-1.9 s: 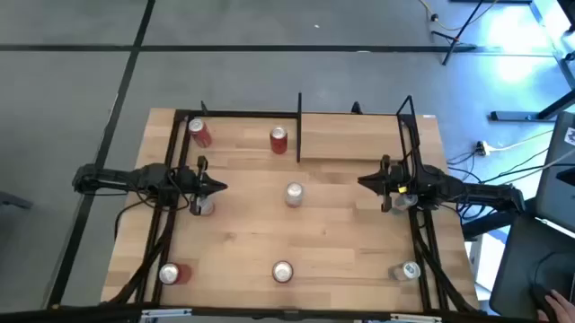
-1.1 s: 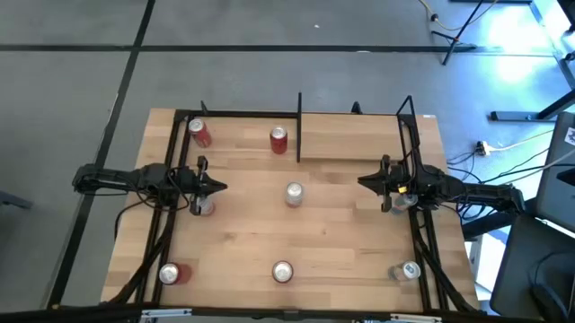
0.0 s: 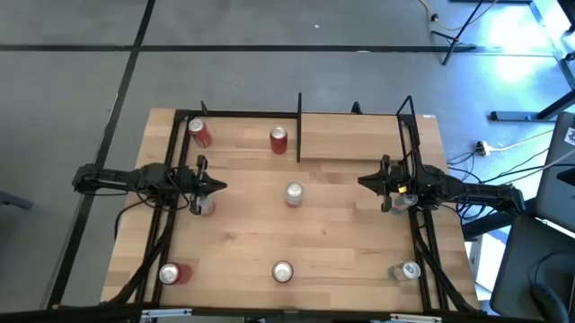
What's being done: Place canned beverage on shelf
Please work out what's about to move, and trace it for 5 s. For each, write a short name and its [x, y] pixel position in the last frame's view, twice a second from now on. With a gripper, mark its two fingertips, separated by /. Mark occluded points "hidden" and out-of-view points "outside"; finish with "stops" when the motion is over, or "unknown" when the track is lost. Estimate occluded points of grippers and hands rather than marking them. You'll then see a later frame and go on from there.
silver beverage can: [294, 194] [294, 194] [294, 194] [294, 194] [294, 194] [294, 194] [294, 194] [294, 194] [294, 194] [293, 193] [311, 166]
robot's left gripper: [227, 184]/[227, 184] [215, 166]/[215, 167] [218, 166]/[218, 166] [233, 170]/[233, 170] [244, 173]/[244, 173] stops
robot's right gripper: [358, 181]/[358, 180] [359, 178]/[359, 177] [357, 169]/[358, 168] [335, 165]/[336, 163] [311, 172]/[314, 160] [300, 175]/[304, 154] [297, 186]/[298, 165] [293, 193]/[293, 173] [293, 199]/[291, 179] [290, 199]/[289, 184] [303, 184]/[304, 169]

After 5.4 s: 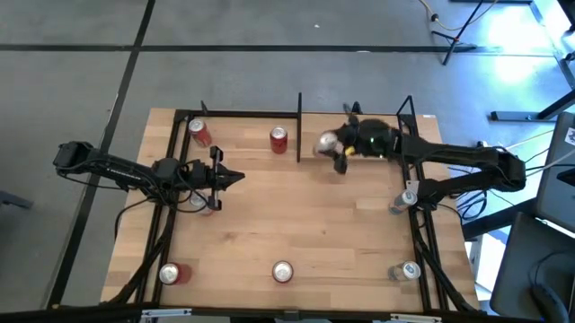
silver beverage can: [325, 144] [320, 135] [315, 126] stops
robot's left gripper: [245, 174]/[245, 174] [245, 171]/[245, 171] [245, 171]/[245, 172] [245, 172]/[245, 172] [245, 172]/[245, 172] [245, 172]/[245, 172] [254, 178]/[254, 178] [262, 180]/[262, 180] [260, 166]/[261, 175] [256, 153]/[259, 171] [254, 159]/[256, 183]
robot's right gripper: [320, 147]/[325, 134] [318, 123]/[326, 114] [310, 118]/[317, 109] [305, 124]/[312, 115] [304, 126]/[314, 113] [314, 144]/[318, 127] [310, 209]/[304, 187] [313, 216]/[307, 195] stops

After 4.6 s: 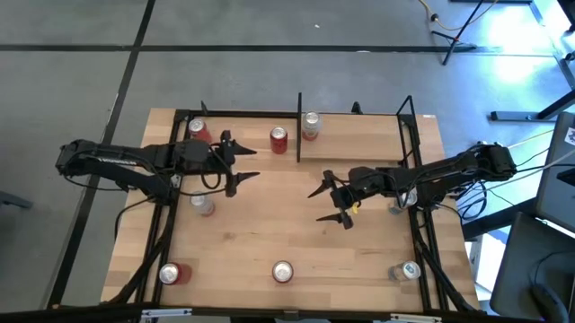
silver beverage can: [203, 204] [203, 204] [203, 204] [203, 204] [203, 204] [203, 204] [208, 205] [237, 208] [272, 213] [294, 218] [296, 222]
robot's left gripper: [257, 153]/[259, 171] [254, 162]/[256, 186] [230, 168]/[240, 185] [201, 176]/[218, 188] [189, 187]/[207, 198] [191, 194]/[208, 206] [199, 201]/[210, 211] [229, 202]/[236, 214] [273, 201]/[277, 215] [295, 209]/[296, 224] [296, 209]/[297, 228]
robot's right gripper: [316, 219]/[308, 198] [316, 219]/[308, 198] [316, 219]/[308, 198] [316, 219]/[308, 198] [316, 219]/[308, 198] [315, 217]/[308, 196] [315, 217]/[308, 196] [324, 219]/[318, 199] stops

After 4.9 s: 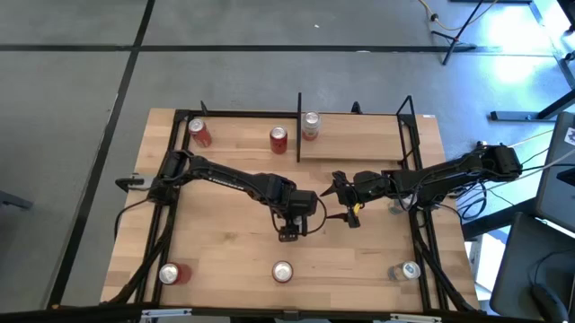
silver beverage can: [296, 222] [296, 222] [296, 222] [296, 222] [296, 222] [295, 221] [302, 209] [310, 178] [314, 148] [311, 143] [310, 143]
robot's left gripper: [295, 210]/[296, 229] [296, 209]/[297, 228] [292, 206]/[292, 228] [279, 210]/[280, 231] stops
robot's right gripper: [325, 217]/[320, 197] [324, 216]/[319, 197] [321, 217]/[316, 197] [307, 227]/[301, 206] [295, 227]/[290, 207] [292, 229]/[288, 210] [297, 219]/[295, 204] [309, 178]/[308, 163] [311, 151]/[312, 138] [308, 146]/[309, 133] [306, 145]/[308, 132]

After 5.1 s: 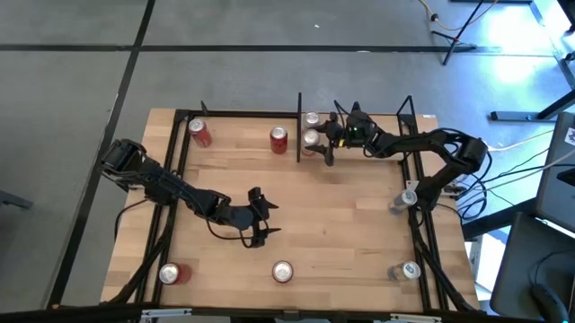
red beverage can: [279, 140] [279, 140] [279, 140] [279, 140] [279, 140] [279, 140] [280, 141] [282, 147] [290, 174] [303, 191] [310, 202]
robot's left gripper: [279, 208]/[281, 228] [279, 208]/[281, 228] [280, 202]/[283, 221] [284, 158]/[294, 175] [271, 128]/[285, 138] [273, 128]/[286, 138] [272, 131]/[285, 142] [277, 142]/[285, 150] [286, 168]/[293, 179] [306, 185]/[313, 197] [307, 191]/[315, 208]
robot's right gripper: [306, 145]/[308, 132] [306, 146]/[309, 128] [327, 146]/[331, 130] [325, 157]/[327, 142] [323, 165]/[327, 149] [321, 167]/[324, 151] [318, 167]/[321, 152] [317, 174]/[319, 158] [321, 195]/[322, 178] [324, 201]/[324, 184] [324, 202]/[324, 185]

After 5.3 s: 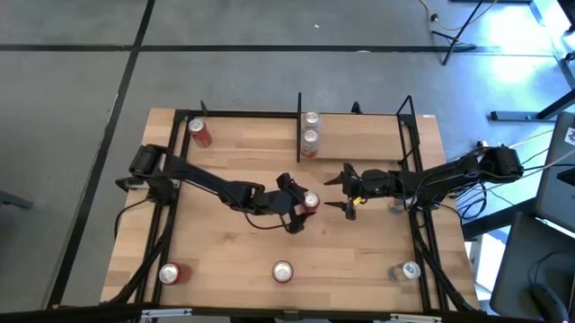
red beverage can: [310, 203] [309, 203] [309, 203] [308, 203] [306, 202] [306, 201] [307, 200] [312, 193] [331, 167] [338, 139] [332, 134]
robot's left gripper: [308, 191]/[315, 211] [287, 186]/[294, 205] [289, 182]/[297, 200] [291, 182]/[298, 200] [291, 182]/[298, 201] [291, 181]/[299, 199] [291, 182]/[299, 200] [291, 185]/[298, 204] stops
robot's right gripper: [324, 202]/[324, 185] [322, 208]/[320, 191] [315, 209]/[313, 192] [310, 207]/[309, 190] [306, 207]/[305, 190] [305, 206]/[306, 186] [304, 206]/[305, 187] [306, 203]/[306, 187] [328, 170]/[330, 154] [335, 139]/[338, 126] [325, 136]/[327, 123]

